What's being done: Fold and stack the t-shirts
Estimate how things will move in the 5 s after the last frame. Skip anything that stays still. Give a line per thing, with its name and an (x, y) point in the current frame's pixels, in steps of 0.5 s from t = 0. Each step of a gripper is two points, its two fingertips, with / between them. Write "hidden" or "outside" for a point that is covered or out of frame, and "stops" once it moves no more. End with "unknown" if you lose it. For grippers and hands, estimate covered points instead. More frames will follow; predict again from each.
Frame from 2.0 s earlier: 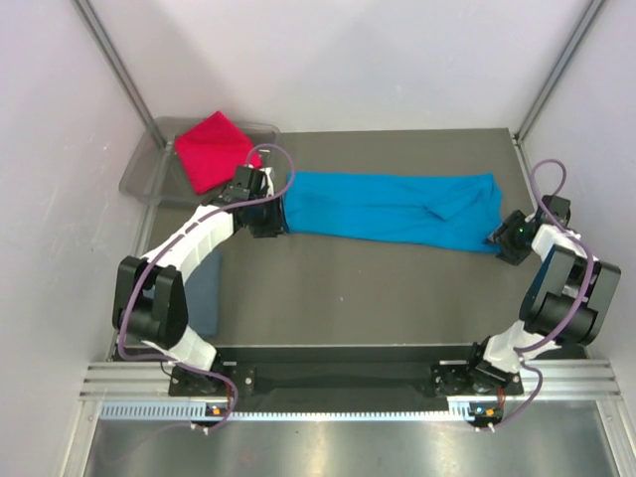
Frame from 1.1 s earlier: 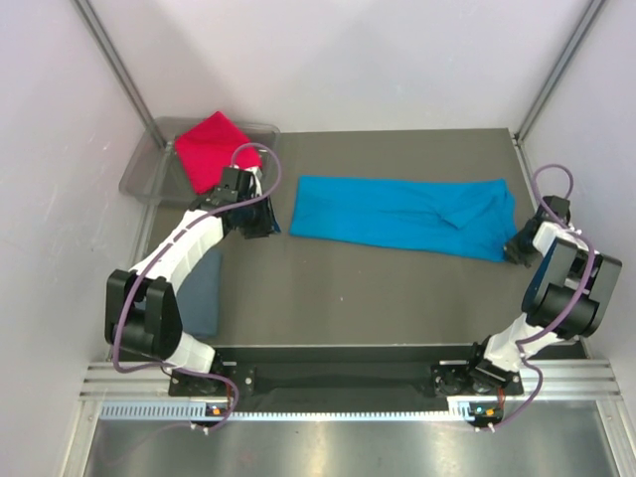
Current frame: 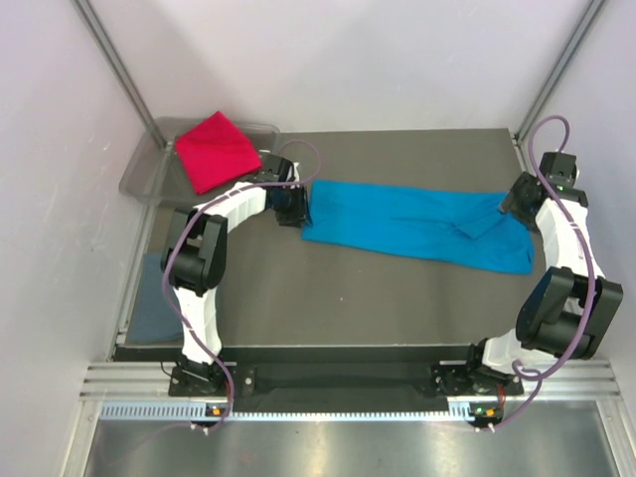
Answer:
robot's left gripper: (301, 225)/(311, 224) (306, 226)/(313, 224) (308, 228)/(308, 228) (303, 235)/(303, 235) (309, 205)/(316, 203) (325, 214)/(329, 212) (320, 219)/(325, 218) (317, 221)/(324, 220) (301, 238)/(316, 236) (294, 241)/(311, 238) (300, 241)/(312, 239)
robot's right gripper: (505, 213)/(527, 226) (501, 212)/(523, 225) (500, 212)/(522, 225) (497, 216)/(519, 230) (479, 226)/(497, 241) (469, 224)/(481, 238) (464, 211)/(473, 223) (484, 190)/(495, 207) (498, 244)/(517, 266) (497, 260)/(514, 283) (500, 265)/(514, 285)

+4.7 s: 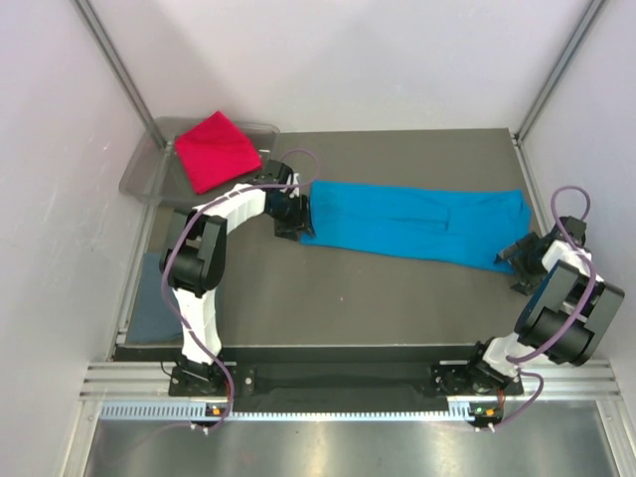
bright blue t-shirt: (419, 225) (418, 224) (410, 225) (383, 225) (380, 227) (393, 227) stops
robot's left gripper: (297, 239)/(314, 236) (306, 242)/(306, 242) (301, 259)/(301, 259) (308, 305)/(308, 305) (374, 327)/(374, 327) (428, 325)/(428, 325) (405, 331)/(416, 333) (334, 271)/(349, 267) (338, 295)/(352, 289) (342, 300)/(357, 296) (354, 303)/(358, 302)
robot's right gripper: (498, 264)/(513, 286) (503, 261)/(512, 275) (501, 250)/(502, 252) (466, 201)/(467, 202) (430, 167)/(431, 168) (423, 148)/(424, 149) (442, 142)/(452, 150) (448, 198)/(465, 210) (431, 293)/(449, 303) (425, 307)/(440, 313) (430, 311)/(436, 313)

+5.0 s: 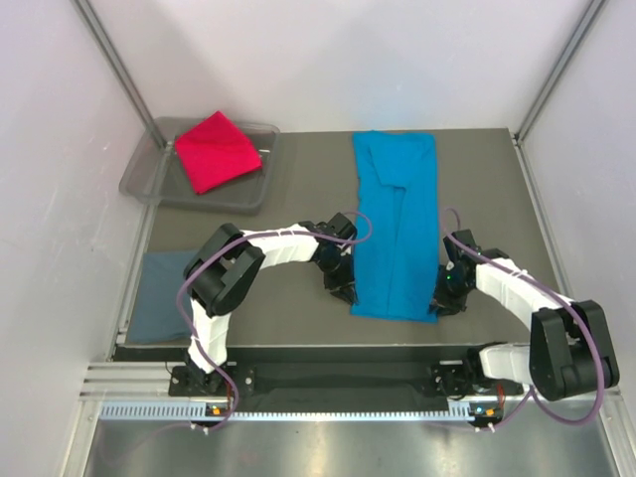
bright blue t-shirt: (396, 227) (395, 229) (391, 234) (391, 237) (391, 241) (391, 227) (392, 211) (393, 205) stops
robot's left gripper: (354, 304)/(357, 303) (351, 307)/(351, 307) (344, 314)/(345, 314) (339, 318)/(351, 313) (346, 324)/(346, 324) (355, 309)/(355, 309) (360, 220)/(360, 220) (360, 205)/(360, 205) (344, 195)/(348, 192) (341, 225)/(350, 222) (347, 244)/(353, 242)
robot's right gripper: (431, 311)/(436, 313) (436, 314)/(436, 314) (431, 321)/(431, 321) (428, 328)/(428, 328) (429, 330)/(429, 330) (430, 319)/(430, 319) (428, 228)/(428, 228) (431, 213)/(431, 213) (438, 185)/(444, 190) (429, 231)/(441, 239) (428, 259)/(438, 265)

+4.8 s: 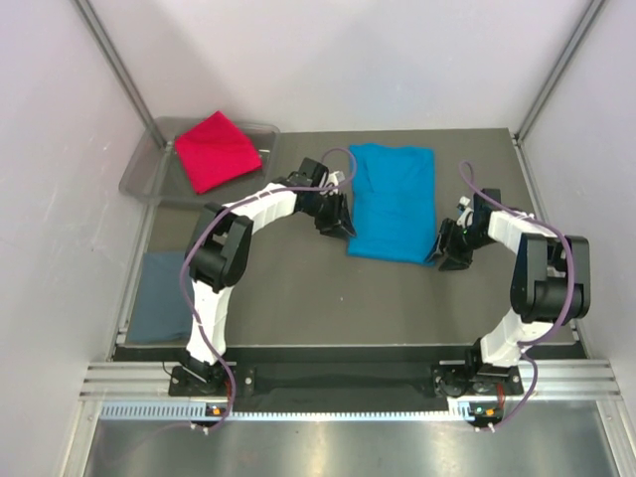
bright blue t-shirt: (393, 205) (393, 205) (393, 207) (383, 227) (378, 240) (378, 242) (377, 242) (375, 238) stops
robot's left gripper: (348, 238)/(356, 236) (348, 255)/(354, 253) (355, 254)/(355, 254) (355, 291)/(355, 291) (337, 303)/(348, 301) (316, 215)/(328, 211) (320, 202)/(329, 198) (333, 184)/(333, 184) (326, 178)/(334, 174) (339, 173)/(346, 170) (347, 183)/(352, 180)
robot's right gripper: (427, 261)/(439, 268) (429, 256)/(436, 260) (431, 258)/(433, 259) (433, 277)/(433, 277) (430, 276)/(448, 284) (416, 197)/(430, 203) (399, 187)/(410, 192) (399, 187)/(408, 192) (400, 183)/(410, 189) (421, 184)/(432, 193) (419, 186)/(430, 195)

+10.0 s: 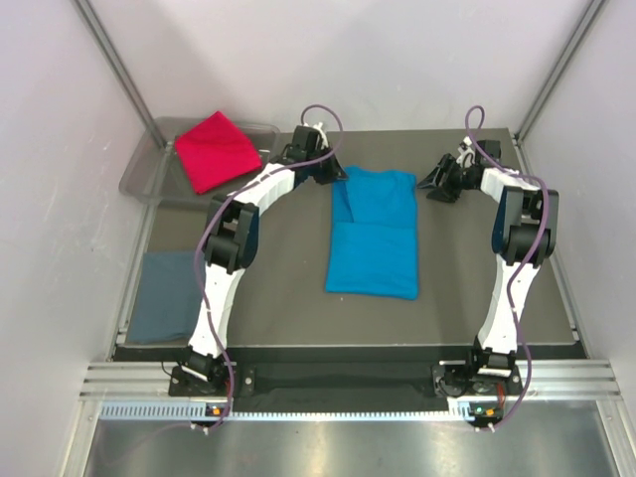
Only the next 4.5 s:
robot's left gripper: (346, 178)/(346, 178) (338, 188)/(338, 188) (337, 191)/(337, 191) (336, 191)/(336, 191) (322, 189)/(328, 188) (307, 244)/(315, 241) (318, 289)/(327, 277) (324, 298)/(331, 284) (329, 295)/(333, 283) (333, 288)/(333, 288)
robot's right gripper: (416, 188)/(426, 196) (418, 190)/(423, 195) (402, 182)/(407, 187) (396, 178)/(401, 184) (412, 155)/(427, 166) (418, 252)/(437, 265) (413, 299)/(423, 316) (410, 289)/(415, 306) (408, 288)/(412, 300) (411, 293)/(411, 293)

